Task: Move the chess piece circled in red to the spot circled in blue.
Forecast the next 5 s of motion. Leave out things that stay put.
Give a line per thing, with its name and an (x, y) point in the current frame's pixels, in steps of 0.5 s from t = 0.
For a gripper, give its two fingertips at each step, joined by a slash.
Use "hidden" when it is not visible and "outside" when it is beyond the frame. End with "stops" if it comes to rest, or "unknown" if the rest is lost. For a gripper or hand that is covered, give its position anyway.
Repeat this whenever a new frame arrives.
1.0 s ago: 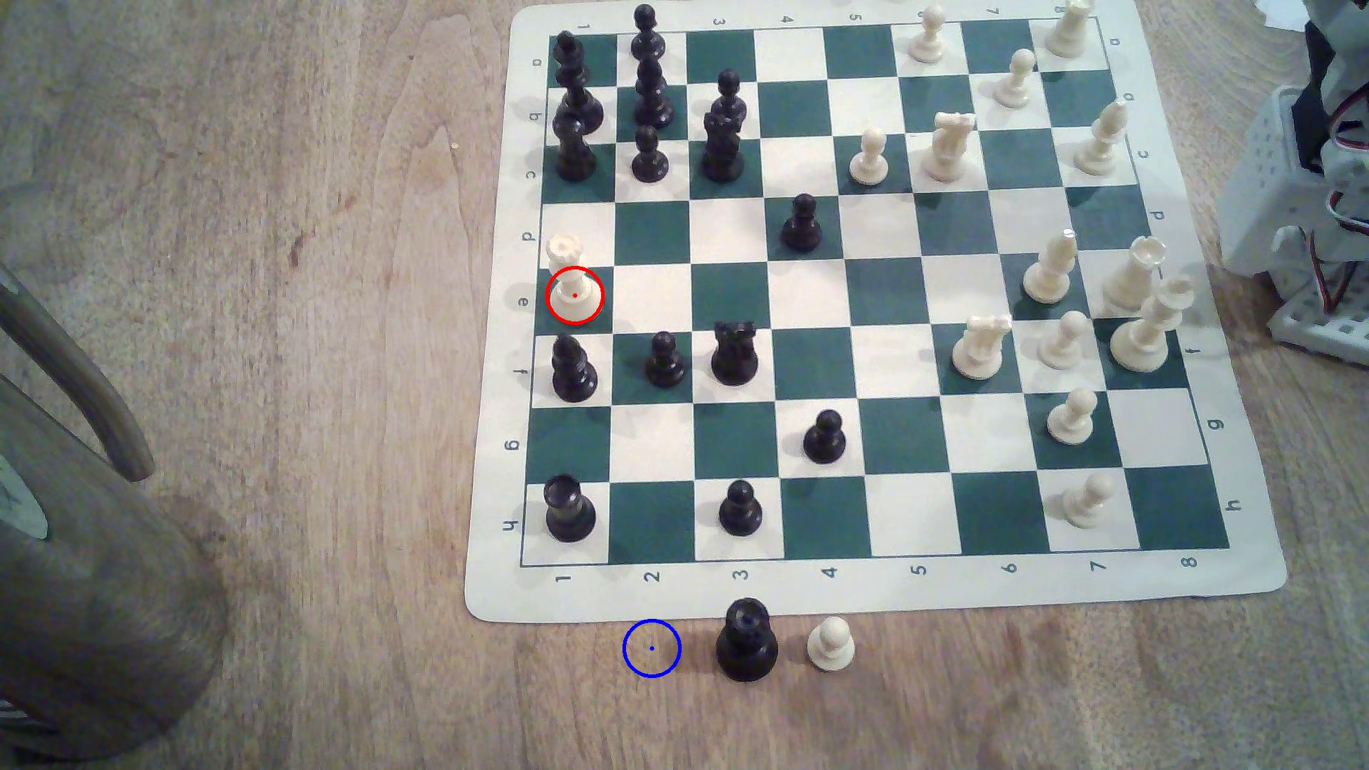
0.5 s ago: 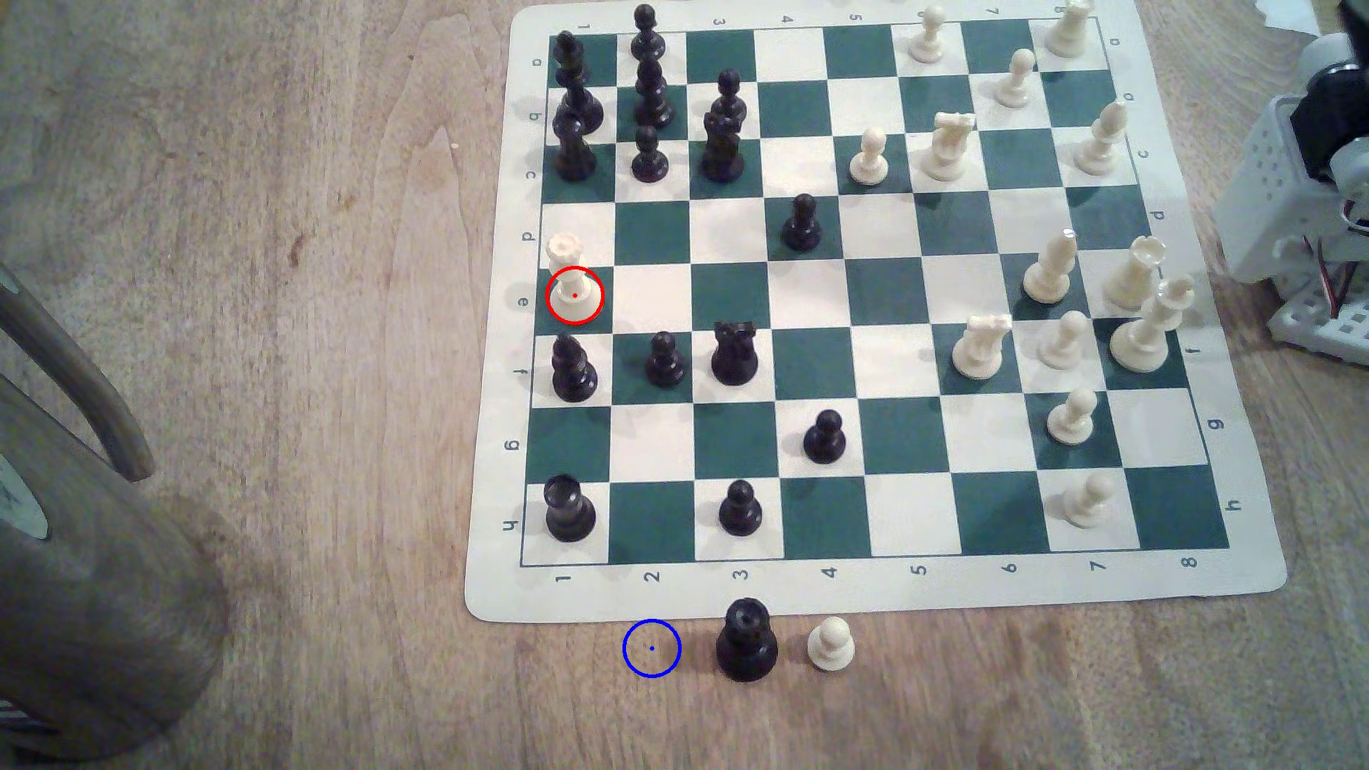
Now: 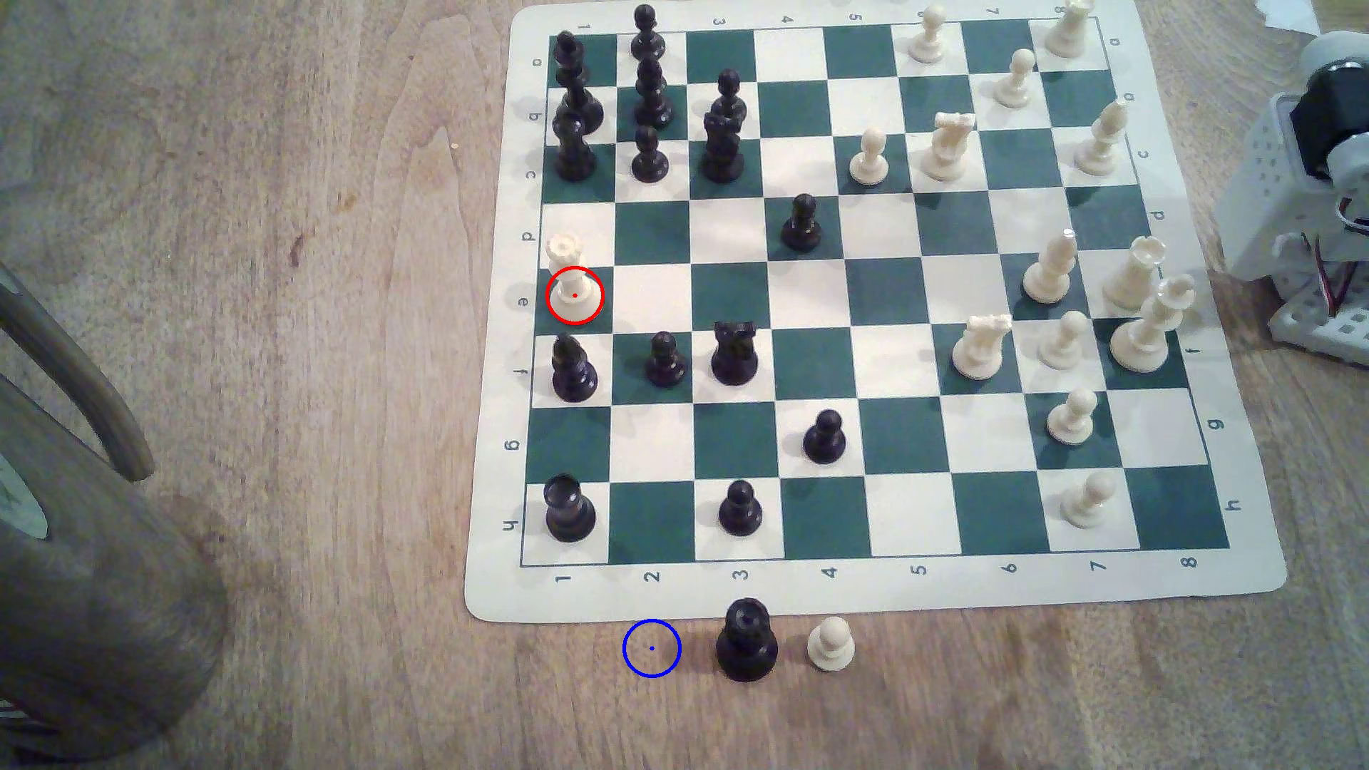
gripper: outside outside outside (584, 101)/(584, 86) (530, 165)/(535, 129) (533, 231)/(540, 192) (529, 250)/(537, 209) (534, 266)/(541, 225) (542, 272)/(549, 232) (542, 296)/(549, 257) (547, 297)/(550, 278)

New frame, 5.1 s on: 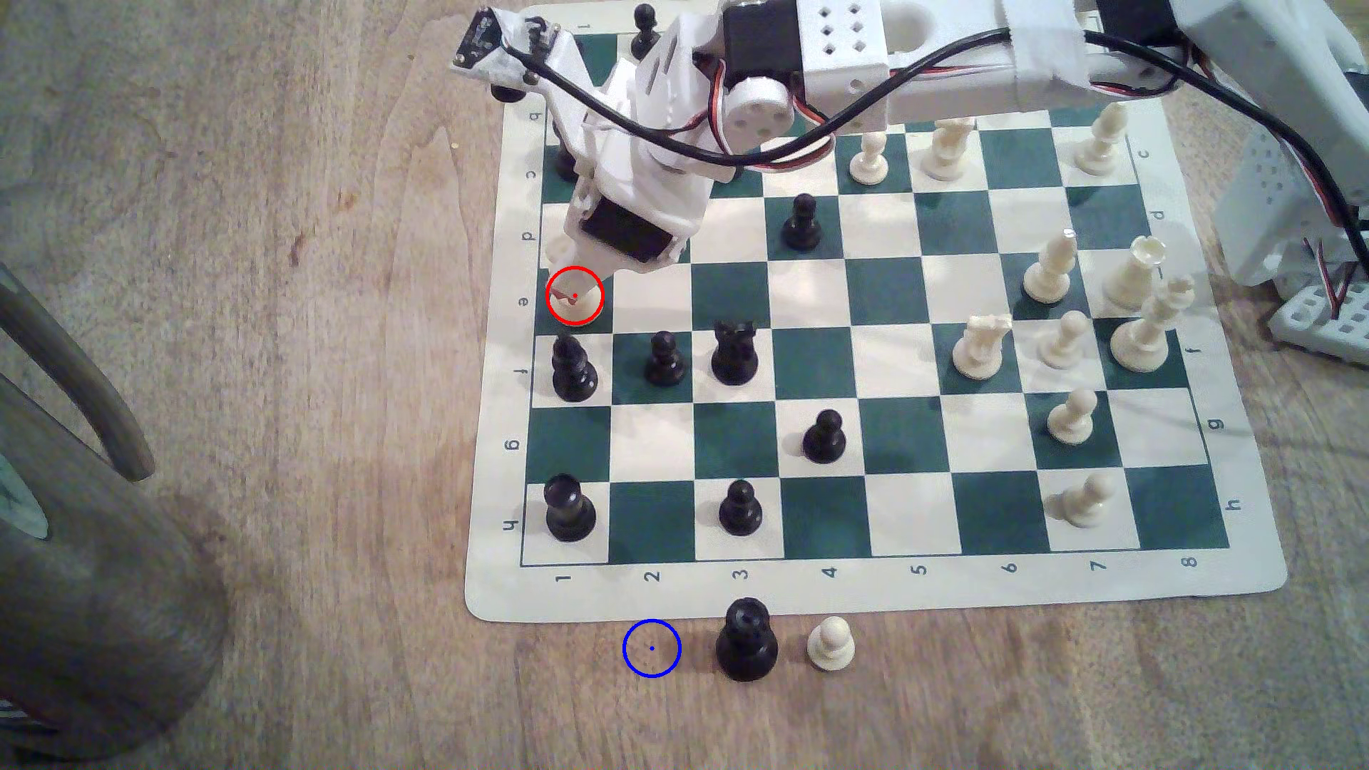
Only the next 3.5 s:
white chess piece: (569, 278) (533, 207) (588, 413) (665, 573) (674, 633) (642, 616) stops
gripper: (547, 297)/(550, 278) (511, 214)/(516, 196) (582, 425)/(576, 401) (666, 602)/(654, 577) (680, 672)/(669, 647) (634, 656)/(625, 632) stops

